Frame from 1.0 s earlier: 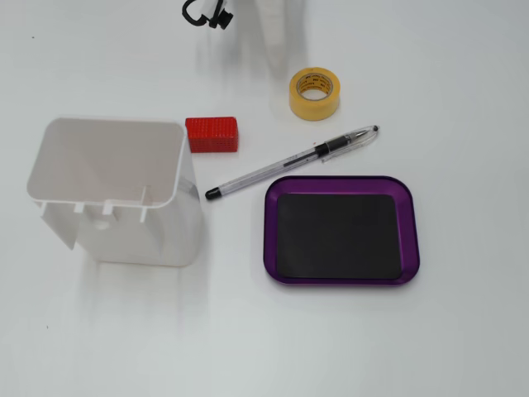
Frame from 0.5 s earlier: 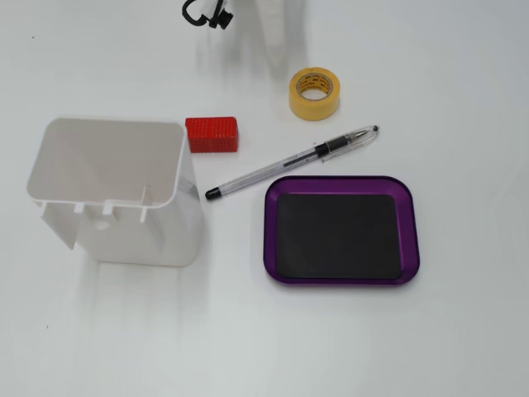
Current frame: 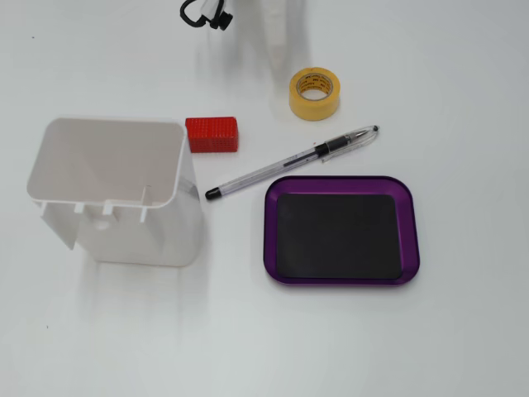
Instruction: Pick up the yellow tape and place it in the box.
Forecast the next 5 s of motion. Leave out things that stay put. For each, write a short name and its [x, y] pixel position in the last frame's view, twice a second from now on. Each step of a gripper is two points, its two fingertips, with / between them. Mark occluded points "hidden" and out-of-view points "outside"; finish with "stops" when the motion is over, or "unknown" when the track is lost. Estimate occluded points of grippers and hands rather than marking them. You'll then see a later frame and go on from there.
yellow tape roll: [314, 93] [314, 93] [315, 97] [317, 101] [318, 103] [318, 103] [318, 103] [318, 103] [318, 81] [374, 78] [356, 190]
white robot gripper: [278, 70]/[277, 66] [260, 55]/[262, 48] [286, 65]/[283, 55] [322, 82]/[312, 69] [324, 84]/[312, 69] [324, 84]/[312, 69] [326, 84]/[313, 68] [326, 97]/[314, 78] [313, 81]/[311, 73] [366, 76]/[361, 66] [352, 188]/[348, 176]

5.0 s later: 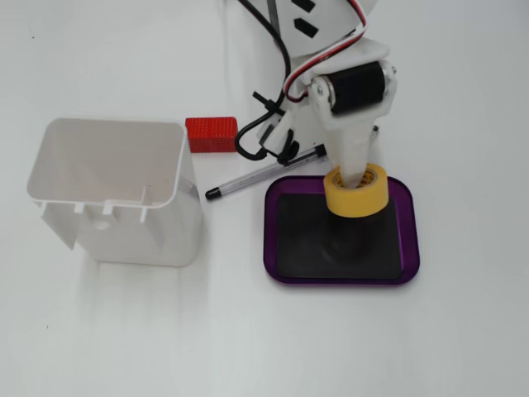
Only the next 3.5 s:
yellow tape roll: [356, 190] [376, 230] stops
white robot gripper: [352, 188]/[348, 176] [340, 164]/[332, 135] outside outside outside [276, 67]/[275, 63] stops

